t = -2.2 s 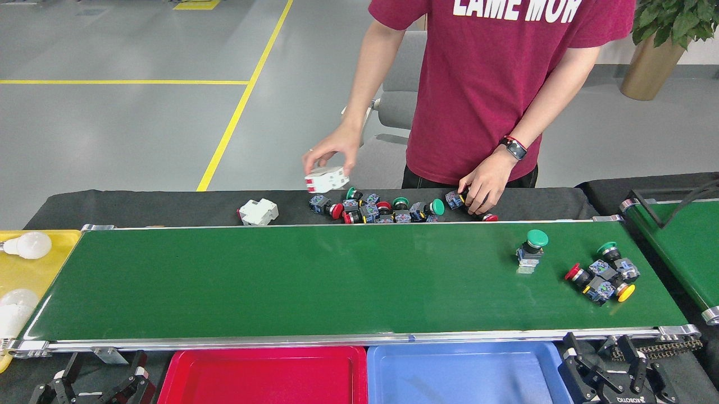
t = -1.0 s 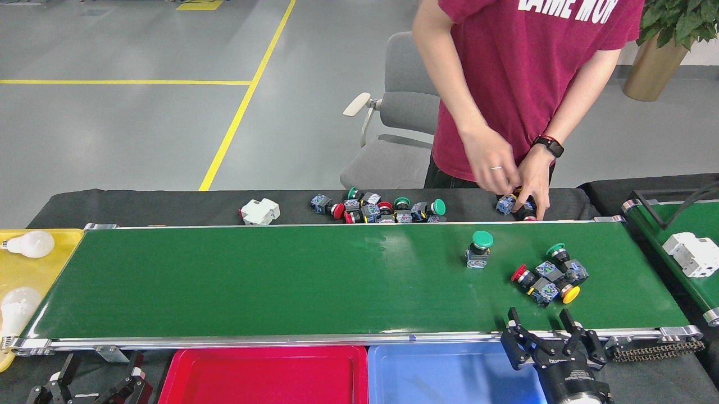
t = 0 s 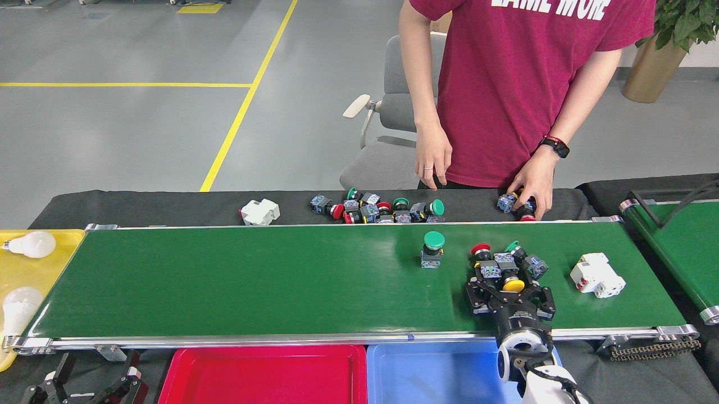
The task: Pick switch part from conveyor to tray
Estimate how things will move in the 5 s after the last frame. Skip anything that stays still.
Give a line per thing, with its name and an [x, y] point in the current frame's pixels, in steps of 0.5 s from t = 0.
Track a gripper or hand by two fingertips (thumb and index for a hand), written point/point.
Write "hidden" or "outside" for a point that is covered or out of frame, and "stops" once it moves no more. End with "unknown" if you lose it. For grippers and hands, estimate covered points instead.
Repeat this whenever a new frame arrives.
green mushroom push button: [431, 249] [407, 249] [386, 250] [365, 250] [342, 251] [315, 252] [291, 252] [269, 250] [265, 313] [265, 399] [259, 394]
yellow push button: [509, 273] [495, 268] [482, 293] [415, 331] [346, 369] [322, 376] stops
red push button: [485, 263] [472, 259] [456, 286] [390, 336] [336, 374] hidden hidden hidden hidden hidden hidden
small green push button: [527, 260] [509, 256] [487, 258] [465, 259] [443, 259] [417, 259] [392, 259] [371, 259] [351, 259] [331, 259] [307, 262]
white circuit breaker: [598, 275] [572, 275] [551, 276] [529, 276] [506, 277] [479, 276] [454, 275] [428, 266] [412, 259] [400, 255] [386, 285]
white circuit breaker: [258, 212] [258, 212] [258, 212] [258, 212] [258, 212] [257, 213] [253, 214] [277, 196] [412, 212] [570, 252] [533, 275]
red mushroom push button: [409, 215] [409, 215] [409, 215] [454, 213] [535, 232] [542, 268] [517, 267] [495, 267] [476, 267] [456, 267] [433, 269]
yellow push button: [509, 202] [534, 184] [552, 175] [576, 188] [580, 227] [560, 263] [535, 262] [513, 262] [493, 264] [473, 265] [450, 265]
red mushroom push button: [526, 211] [549, 196] [571, 187] [594, 202] [603, 238] [586, 272] [560, 270] [538, 270] [518, 271] [498, 273] [474, 274]
green mushroom push button: [428, 209] [428, 209] [425, 209] [451, 205] [491, 196] [421, 190] [306, 186] [283, 178] [409, 190] [558, 226] [594, 253]
hand on the left: [448, 166]/[444, 184] [443, 177]/[429, 194] [445, 211]/[437, 221] [468, 204]/[459, 217] [508, 196]/[491, 213] [434, 193]/[412, 208] [316, 193]/[288, 198] [291, 191]/[265, 189] [421, 200]/[394, 210] [576, 231]/[545, 253] [596, 234]/[576, 262]
hand on the right: [508, 192]/[516, 208] [526, 180]/[540, 191] [542, 172]/[561, 181] [563, 183]/[587, 193] [579, 199]/[599, 216] [567, 190]/[573, 212] [502, 169]/[496, 181] [459, 167]/[451, 177] [498, 162]/[496, 173] [543, 156]/[549, 167] [553, 143]/[558, 162]
robot's left gripper: [81, 359]/[139, 357] [81, 358]/[139, 357] [81, 359]/[139, 357] [82, 358]/[139, 357] [167, 306]/[217, 319] [280, 263]/[320, 284] [269, 254]/[308, 270] [276, 253]/[280, 255] [293, 270]/[295, 271] [255, 365]/outside [95, 359]/[149, 358]
robot's right gripper: [524, 273]/[480, 272] [495, 266]/[478, 266] [479, 292]/[460, 296] [406, 330]/[389, 342] [352, 366]/[315, 403] [382, 324]/[344, 353] [479, 290]/[435, 294] [468, 267]/[425, 270] [438, 262]/[405, 266] [415, 261]/[407, 262] [402, 292]/[392, 296]

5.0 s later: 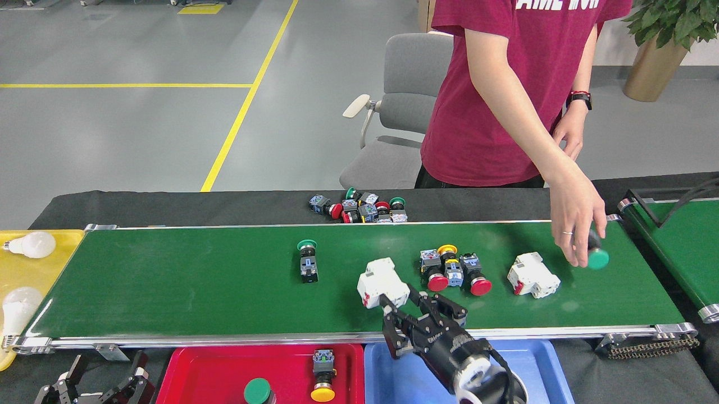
small green push button: [308, 261] [280, 263] [257, 264] [234, 265] [215, 264] [223, 290] [238, 344] [219, 363] [209, 380] stops
white circuit breaker: [382, 284] [487, 322] [533, 354] [532, 379] [522, 393] stops
white circuit breaker: [534, 275] [505, 274] [483, 274] [459, 275] [436, 275] [414, 276] [392, 278] [369, 279] [345, 280] [320, 281] [295, 281]
red mushroom push button: [434, 269] [405, 270] [383, 271] [360, 272] [337, 273] [315, 273] [293, 274] [271, 275] [248, 275] [222, 276] [199, 277]
yellow push button: [451, 265] [423, 265] [401, 266] [378, 266] [355, 267] [334, 267] [312, 269] [290, 270] [268, 270] [242, 271] [219, 270]
red mushroom push button: [475, 274] [447, 274] [424, 274] [400, 275] [378, 276] [355, 276] [333, 278] [310, 279] [287, 280] [262, 280] [238, 278]
green mushroom push button: [594, 251] [587, 286] [564, 287] [540, 288] [518, 289] [496, 290] [474, 292] [451, 294] [427, 295] [401, 295] [376, 295]
red push button: [359, 215] [355, 215] [377, 212] [445, 228] [500, 252] [467, 261] [447, 264] [425, 264] [403, 265] [378, 265] [354, 265]
red push button: [383, 213] [379, 213] [389, 210] [462, 235] [529, 266] [509, 269] [488, 273] [467, 273] [444, 273] [420, 273] [395, 274]
small green push button: [398, 210] [393, 210] [399, 208] [472, 227] [539, 251] [518, 255] [498, 257] [476, 257] [453, 258] [429, 259] [406, 258]
green push button: [351, 201] [346, 204] [345, 211] [344, 211] [344, 211] [364, 212] [421, 213] [475, 223] [515, 239] [489, 258] [465, 256]
red push button: [326, 206] [319, 206] [319, 206] [319, 206] [319, 206] [334, 209] [387, 213] [465, 227] [531, 249] [496, 271] [472, 269]
red mushroom push button: [368, 208] [365, 208] [373, 210] [378, 212] [380, 212] [381, 211] [404, 208] [482, 217] [554, 237] [528, 290] [502, 289]
green push button: [362, 198] [357, 198] [354, 198] [354, 198] [354, 198] [363, 198] [405, 201] [463, 202] [509, 202] [517, 202] [520, 198]
hand on the left: [602, 236]/[583, 264] [408, 195]/[375, 212] [415, 195]/[402, 209] [473, 207]/[461, 222] [477, 213]/[455, 232] [380, 192]/[345, 213] [412, 196]/[398, 216] [480, 211]/[469, 228] [534, 228]/[519, 241] [469, 188]/[470, 200] [490, 204]/[479, 208]
hand on the right: [555, 143]/[561, 162] [491, 170]/[485, 181] [427, 192]/[418, 210] [473, 214]/[475, 228] [510, 210]/[515, 225] [431, 189]/[435, 206] [417, 199]/[423, 216] [483, 197]/[490, 223] [535, 207]/[556, 231] [495, 185]/[524, 207] [507, 186]/[532, 208]
robot's left gripper: [97, 358]/[150, 358] [119, 337]/[171, 339] [211, 279]/[256, 286] [220, 272]/[263, 279] [224, 262]/[235, 262] [227, 265]/[229, 266] [231, 350]/[263, 381] [184, 349]/[225, 379] [86, 356]/[143, 351] [175, 315]/[225, 324] [190, 292]/[235, 297]
robot's right gripper: [402, 288]/[392, 291] [492, 334]/[484, 340] [551, 371]/[543, 377] [579, 397]/outside [559, 356]/[526, 371] [593, 332]/[554, 334] [600, 336]/[554, 333] [606, 315]/[555, 316] [579, 326]/[528, 322] [565, 334]/[515, 334] [542, 293]/[496, 293]

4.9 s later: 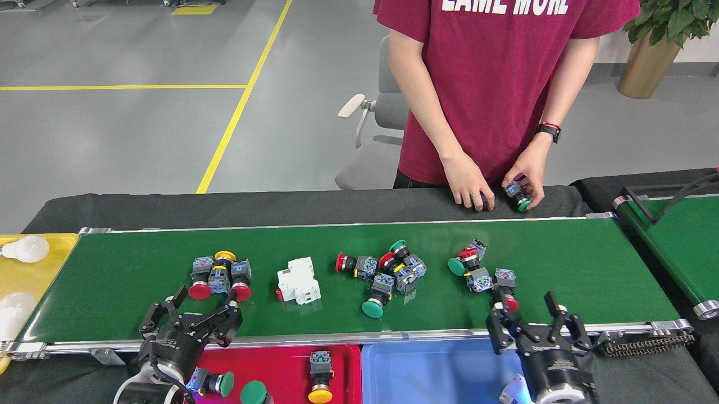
white circuit breaker: [298, 281] [277, 281] [252, 282] [227, 282] [205, 283] [182, 284] [156, 285] [132, 287] [109, 286] [97, 281] [85, 270]
red mushroom push button: [201, 277] [181, 276] [160, 275] [161, 287] [195, 355] [228, 401] stops
yellow push button: [221, 272] [202, 260] [182, 252] [167, 249] [150, 249] [130, 250] [104, 251] [83, 254] [58, 261] [20, 284] [9, 286]
red mushroom push button: [240, 279] [224, 264] [208, 257] [187, 256] [176, 259] [157, 260] [131, 263] [108, 264] [84, 266] [63, 268] [37, 276]
green mushroom push button: [379, 295] [356, 295] [330, 295] [304, 296] [282, 297] [261, 298] [233, 301] [208, 302] [182, 303] [160, 304] [136, 305]
red push button: [356, 265] [336, 265] [312, 266] [288, 267] [267, 268] [245, 268] [219, 269] [195, 272] [170, 273] [150, 272] [134, 265]
red push button: [398, 274] [376, 273] [352, 273] [328, 274] [307, 276] [286, 276] [259, 277] [236, 278] [210, 279] [189, 280] [166, 281]
small green push button: [408, 258] [387, 258] [363, 260] [339, 261] [319, 261] [298, 263] [273, 264] [249, 265] [225, 266] [203, 267] [182, 267]
green push button: [467, 257] [447, 252] [422, 251] [399, 252] [381, 252] [360, 252] [334, 254] [312, 255] [288, 256] [267, 256] [245, 257]
red push button: [474, 270] [453, 261] [426, 260] [401, 261] [381, 262] [359, 264] [333, 264] [309, 265] [285, 266] [263, 266] [239, 267]
red mushroom push button: [506, 290] [480, 282] [451, 281] [400, 307] [331, 370] [280, 387] stops
green push button: [517, 196] [533, 221] [503, 262] [479, 263] [460, 265] [441, 266] [414, 266] [390, 266] [366, 267] [345, 267] [321, 268]
hand on the left: [491, 204]/[480, 209] [484, 200]/[475, 207] [479, 201]/[471, 208] [479, 204]/[475, 210] [482, 204]/[479, 211] [484, 204]/[480, 211] [483, 204]/[478, 211] [478, 204]/[474, 211] stops
hand on the right: [504, 184]/[528, 205] [523, 194]/[549, 214] [531, 178]/[531, 185] [538, 180]/[546, 185] [549, 177]/[548, 184] [552, 176]/[548, 184] [549, 176]/[547, 184] [545, 176]/[542, 183] stops
robot's left gripper: [192, 291]/[238, 297] [164, 280]/[209, 280] [148, 276]/[189, 274] [162, 270]/[165, 270] [201, 336]/[207, 340] [191, 371]/[228, 403] [80, 370]/[136, 368] [81, 314]/[134, 310] [73, 310]/[123, 302] [76, 295]/[124, 285] [80, 272]/[111, 263]
robot's right gripper: [554, 295]/[506, 294] [492, 280]/[460, 281] [462, 281]/[454, 281] [411, 316]/[402, 320] [353, 375]/outside [363, 352]/[324, 388] [463, 279]/[417, 288] [555, 301]/[506, 303] [576, 316]/[528, 319] [590, 319]/[539, 318] [587, 320]/[537, 319]

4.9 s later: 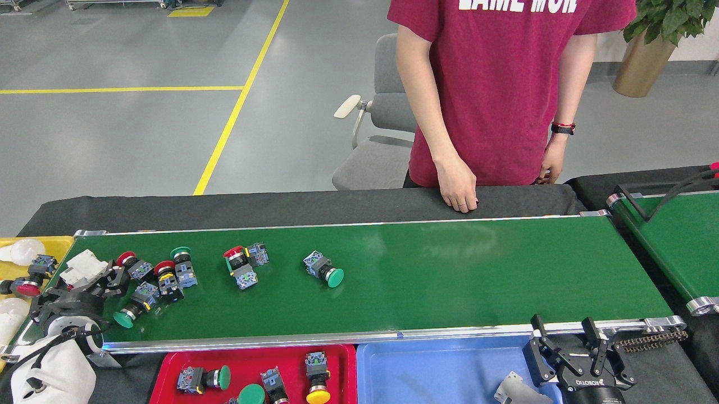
white circuit breaker: [84, 270] [98, 260] [142, 238] [328, 344] [426, 388] [423, 398] stops
red mushroom push button: [37, 275] [38, 281] [38, 281] [38, 281] [35, 282] [36, 281] [37, 279] hidden hidden hidden [12, 291]
green mushroom push button: [137, 305] [129, 306] hidden [81, 307] [52, 310] [27, 310] [12, 320] hidden hidden hidden hidden
red push button: [135, 266] [131, 261] [135, 265] [127, 245] [102, 248] [82, 248] [62, 252] [51, 255] stops
red push button: [169, 281] [149, 284] [137, 283] [110, 285] [82, 288] [61, 288] [37, 293] [20, 299] hidden hidden hidden
small green push button: [184, 267] [168, 267] [168, 264] [145, 265] [119, 267] [98, 268] [76, 268] [50, 270] [27, 280] [17, 284] hidden
green push button: [247, 257] [225, 258] [205, 258] [182, 259] [157, 260] [137, 261] [116, 261] [92, 263] [65, 267] [53, 266] [50, 259]
red push button: [242, 267] [218, 268] [198, 268] [173, 269] [146, 272] [124, 272] [102, 273] [76, 273] [47, 275] [47, 264] [119, 279]
green push button: [324, 268] [300, 270] [281, 270] [257, 271] [231, 274] [209, 275] [187, 275] [162, 276] [134, 280] [113, 279] [115, 269]
hand on the left: [476, 203]/[472, 210] [476, 203]/[472, 210] [475, 200]/[474, 209] [614, 134]/[620, 149] [471, 184]/[465, 194] [444, 187]/[435, 196] [416, 183]/[410, 191] [408, 153]/[403, 160] [409, 137]/[404, 144] [410, 136]/[406, 143] [414, 135]/[410, 143]
hand on the right: [541, 175]/[538, 182] [542, 175]/[538, 182] [544, 175]/[540, 182] [544, 171]/[539, 179] [546, 165]/[544, 172] [545, 172]/[544, 179] [524, 172]/[526, 180] [524, 165]/[523, 173] [532, 156]/[528, 164] [534, 152]/[530, 160] [538, 155]/[535, 163]
robot's left gripper: [77, 277]/[117, 266] [98, 265]/[107, 263] [151, 245]/[157, 246] [331, 354]/[336, 363] [403, 379]/outside [313, 332]/[357, 360] [82, 353]/[136, 348] [66, 293]/[115, 285] [39, 285]/[85, 272] [56, 277]/[60, 276] [102, 242]/[105, 242]

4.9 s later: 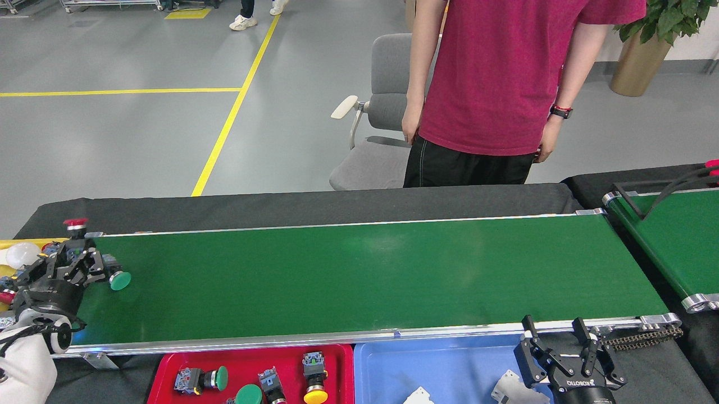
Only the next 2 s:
green mushroom push button: [247, 396] [254, 396] [274, 380] stops
red push button: [76, 238] [231, 388] [255, 394] stops
red mushroom push button: [272, 387] [274, 387] [292, 397] stops
green push button: [112, 272] [123, 264] [99, 267] [77, 267] [52, 268]
hand on the right: [539, 154]/[536, 162] [536, 158]/[533, 167] [526, 160]/[522, 169] stops
robot's left gripper: [86, 248]/[89, 247] [218, 394]/outside [196, 376]/outside [59, 366]/[115, 365] [57, 368]/[114, 363]

